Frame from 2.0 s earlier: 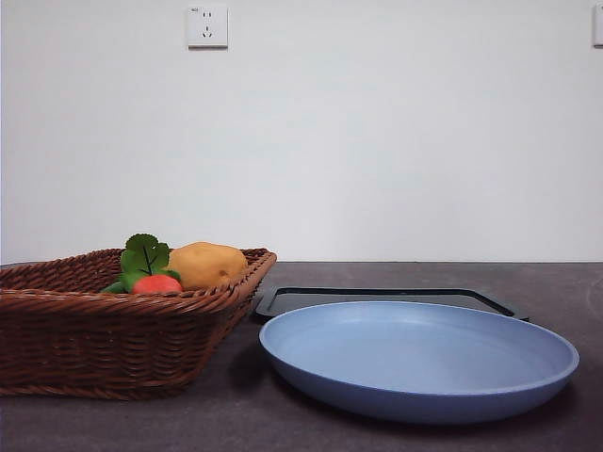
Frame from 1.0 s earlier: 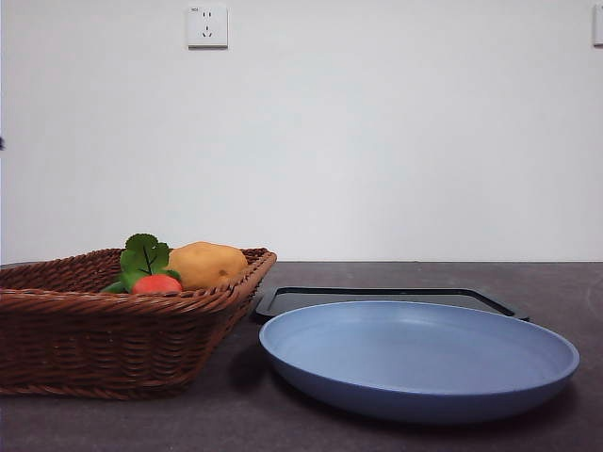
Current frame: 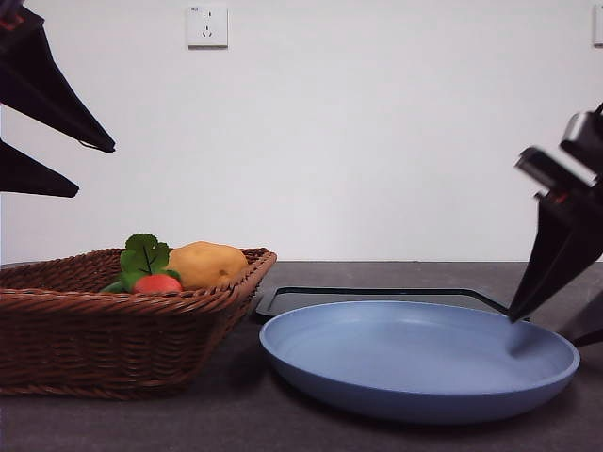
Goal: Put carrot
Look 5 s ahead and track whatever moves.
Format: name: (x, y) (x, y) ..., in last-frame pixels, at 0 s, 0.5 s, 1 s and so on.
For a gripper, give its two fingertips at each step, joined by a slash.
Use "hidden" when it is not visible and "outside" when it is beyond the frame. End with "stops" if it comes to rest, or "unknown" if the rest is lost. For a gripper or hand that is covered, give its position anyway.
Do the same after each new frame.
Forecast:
toy carrot with green leaves: (151, 281) (151, 281) (151, 281) (151, 282) (165, 272) (214, 173) (357, 109) (404, 234) (435, 275) (396, 256) (398, 276)
blue plate: (418, 360) (419, 333) (441, 268) (454, 234) (454, 234) (450, 233) (431, 236) (422, 262) (423, 300) (379, 272) (382, 290)
left gripper: (114, 148)/(77, 191) (131, 136)/(87, 195) (166, 202)/(109, 250) (187, 274)/(123, 295) (183, 285)/(145, 287) (246, 173)/(199, 176) (388, 98)/(340, 120) (396, 159)/(344, 185) (316, 26)/(264, 67) outside outside
right gripper: (511, 319)/(550, 348) (525, 325)/(539, 337) (549, 265)/(558, 273) (562, 230)/(571, 238) (562, 230)/(571, 238) (559, 230)/(568, 238) (543, 233)/(551, 241) (539, 257)/(547, 265) (532, 294)/(541, 300) (455, 265)/(467, 271) (461, 271)/(483, 282)

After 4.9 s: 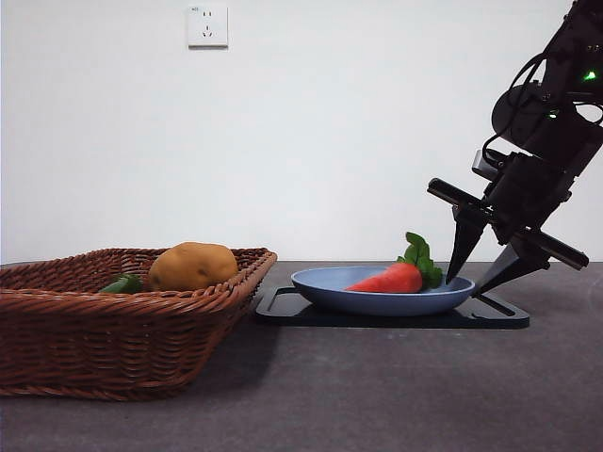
left gripper: outside (193, 15)/(182, 19) (83, 59)/(76, 64) outside outside outside outside outside outside outside outside
right gripper: (447, 283)/(472, 296) (517, 223)/(527, 227) (522, 81)/(529, 84) (555, 103)/(560, 112) (564, 112)/(569, 122) (564, 112)/(569, 122) (564, 112)/(569, 122) (564, 112)/(569, 122) outside outside outside

